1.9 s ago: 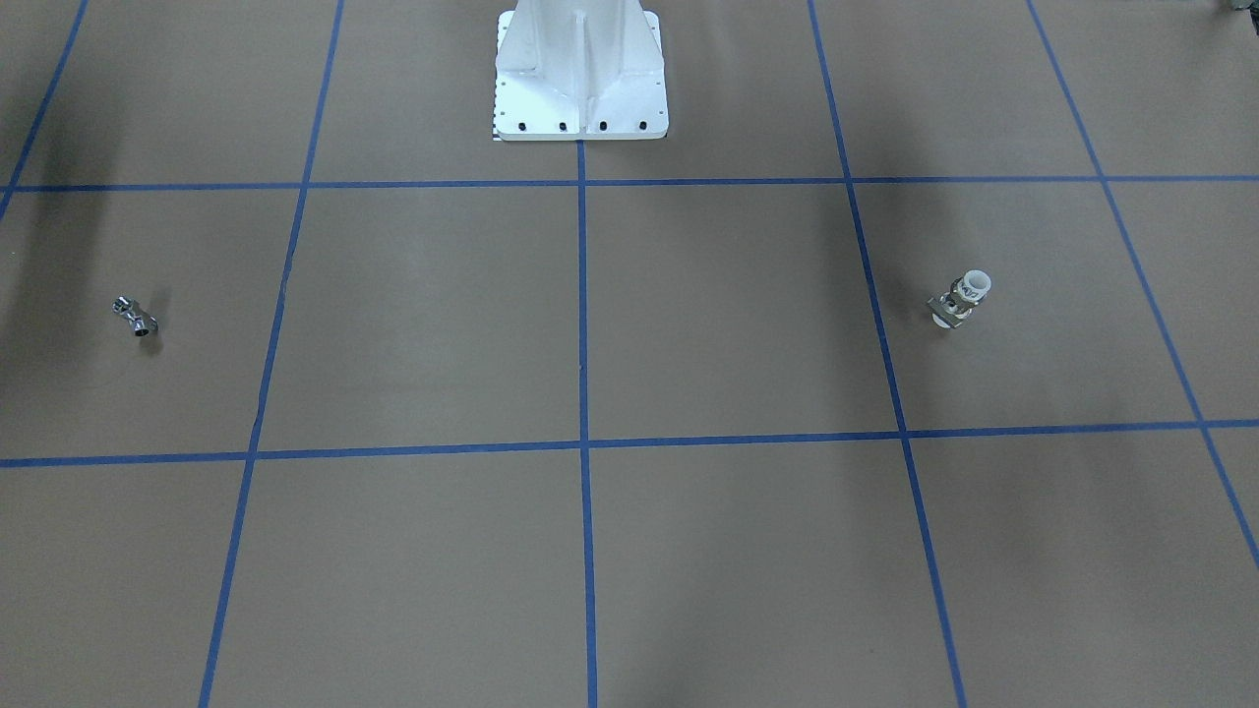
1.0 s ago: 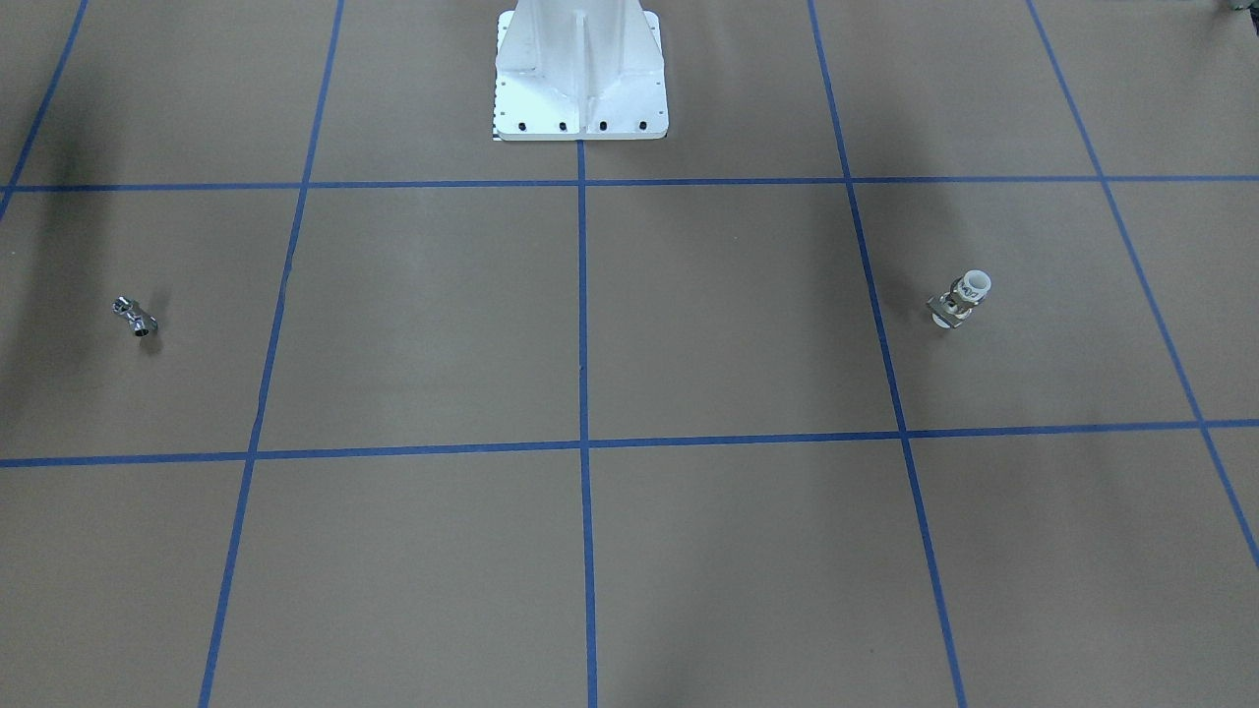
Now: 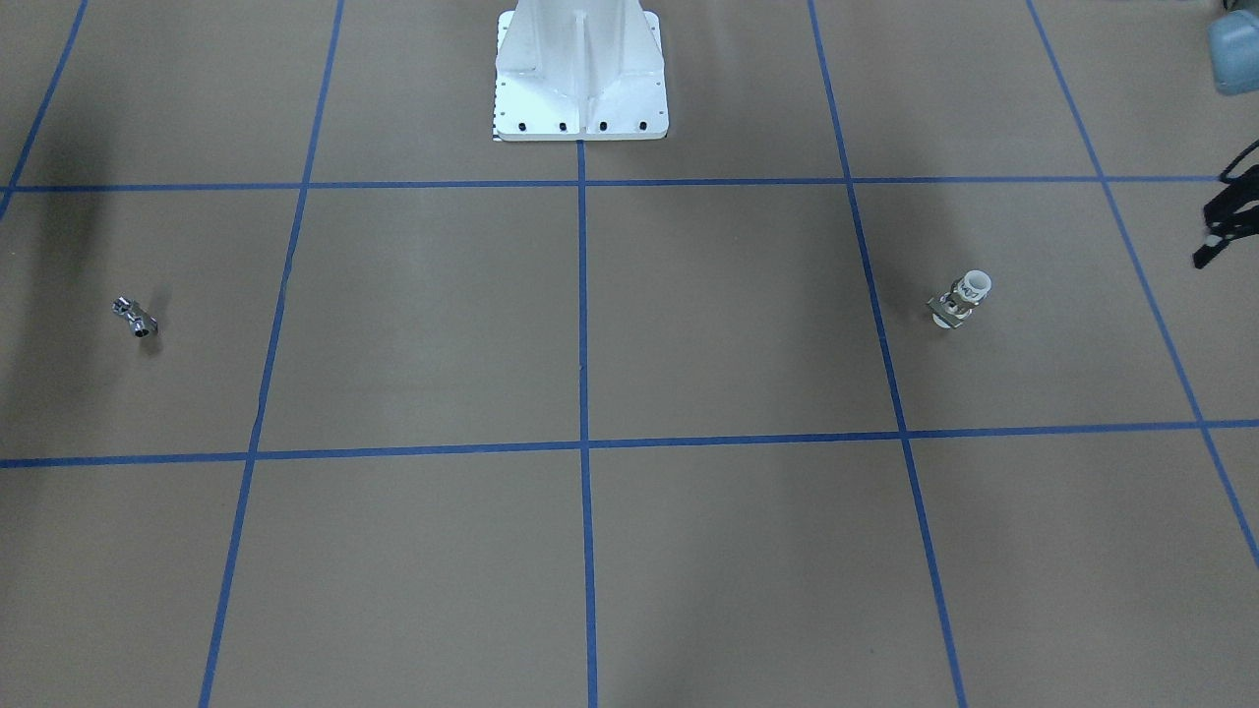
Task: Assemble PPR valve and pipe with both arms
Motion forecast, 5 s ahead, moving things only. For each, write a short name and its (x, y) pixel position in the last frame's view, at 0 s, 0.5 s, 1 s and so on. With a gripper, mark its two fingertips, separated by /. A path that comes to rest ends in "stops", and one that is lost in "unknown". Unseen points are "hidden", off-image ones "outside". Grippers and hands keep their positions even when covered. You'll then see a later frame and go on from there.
white PPR valve: (960, 299) (960, 299) (960, 299) (960, 299) (960, 299) (959, 297) (943, 294) (879, 290) (746, 297) (601, 306) (580, 308)
robot's left gripper: outside/(1197, 268) (1093, 312)/(1023, 281) (1017, 321)/(950, 291) (992, 315)/(932, 276) (982, 315)/(926, 277) (975, 314)/(934, 286) (966, 304)/(936, 286) (898, 298)/(865, 285) (715, 291)/(679, 284) (609, 307)/(573, 304) (596, 309)/(561, 305)

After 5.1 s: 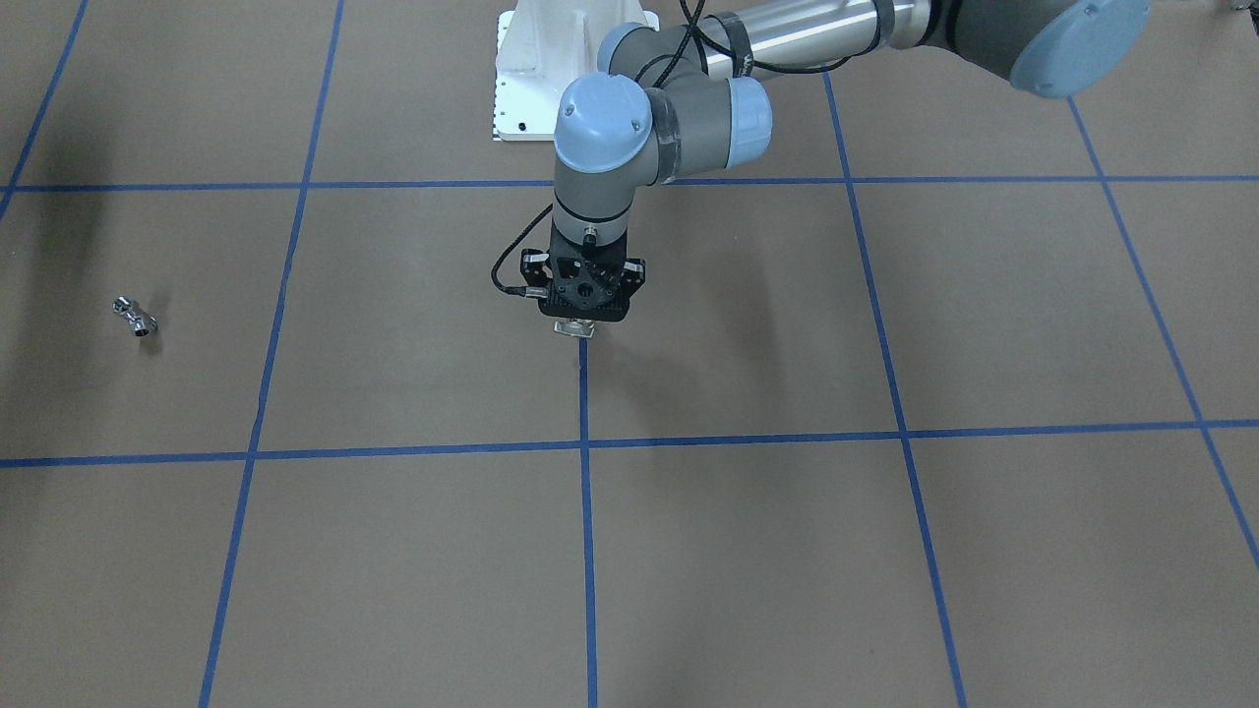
robot's left gripper: (595, 311)/(560, 307) (593, 318)/(559, 314) (611, 321)/(544, 311) (625, 307)/(553, 294) (821, 262)/(741, 241) (1171, 276)/(1078, 242) outside/(1238, 218) stops
robot's right gripper: outside outside outside outside outside outside (88, 281)/(3, 310) (146, 293)/(67, 322) (150, 292)/(72, 321) (167, 308)/(93, 336) (156, 308)/(89, 331)

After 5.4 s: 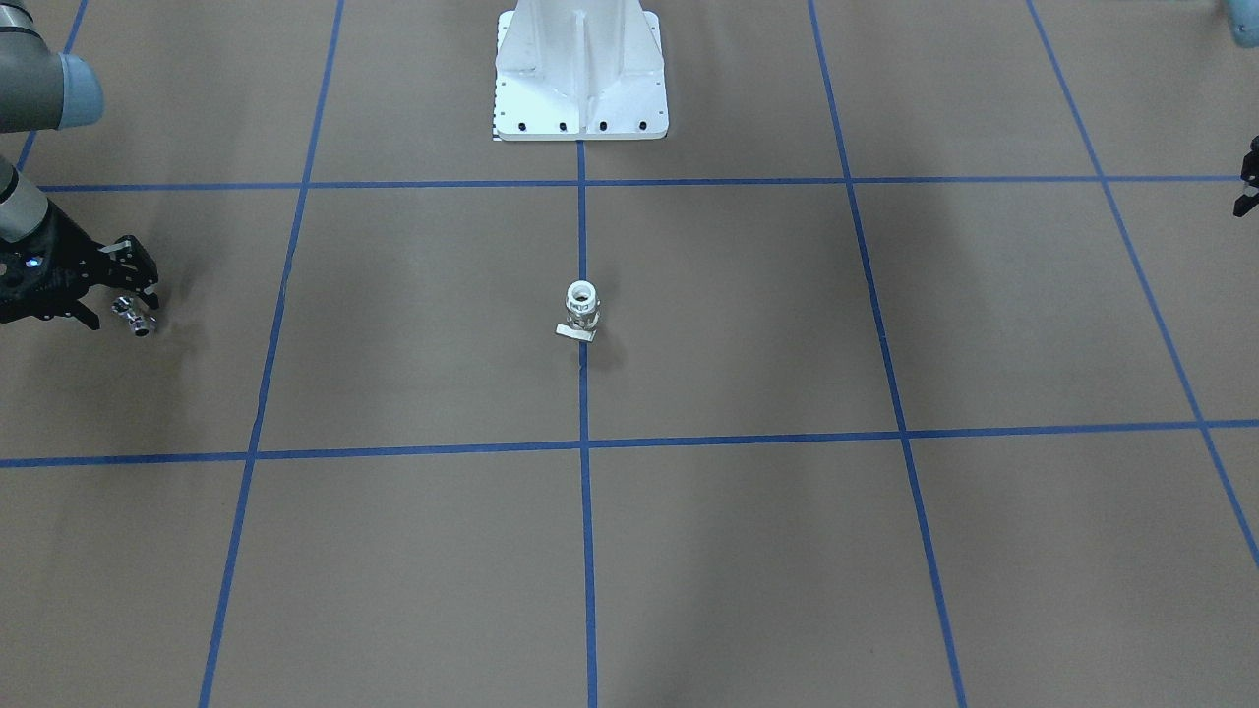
small chrome pipe fitting: (136, 317) (148, 313) (160, 310) (236, 299) (370, 280) (499, 262) (526, 268) (554, 274) (580, 279) stops
robot's left gripper: outside/(1240, 214) outside/(1240, 214) outside/(1240, 215) outside/(1253, 223) outside outside stops
robot's right gripper: (157, 308)/(102, 327) (149, 314)/(125, 322) (160, 307)/(137, 316) (227, 310)/(203, 318) (385, 283)/(359, 288) (517, 260)/(491, 262) (580, 272)/(555, 271) (598, 283)/(574, 281) stops

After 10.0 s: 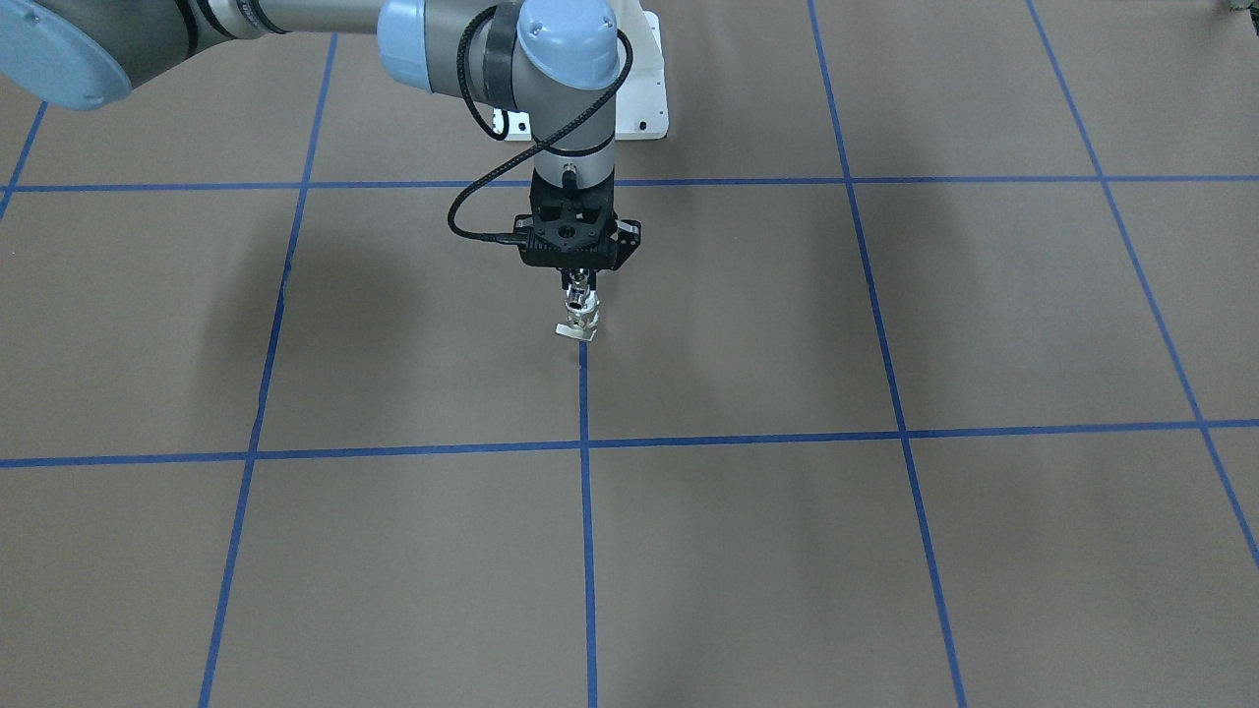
robot's right gripper: (593, 290)/(570, 289) (594, 290)/(571, 289) (594, 289)/(572, 288) (594, 289)/(572, 288) (594, 288)/(573, 287) (596, 287)/(572, 286) (602, 287)/(566, 286) (612, 287)/(560, 285) (578, 303)/(494, 305) (362, 345)/(270, 358) (102, 347)/outside

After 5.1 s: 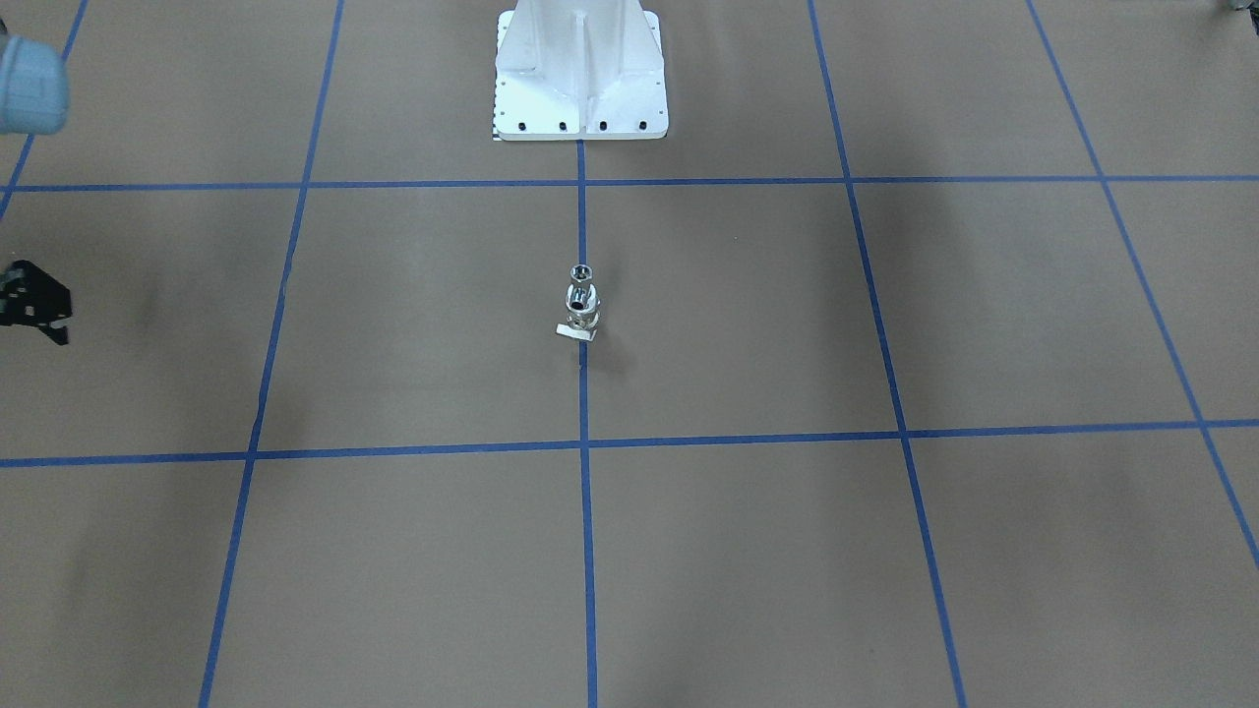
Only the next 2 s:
robot's right gripper: (63, 341)/outside outside outside outside outside

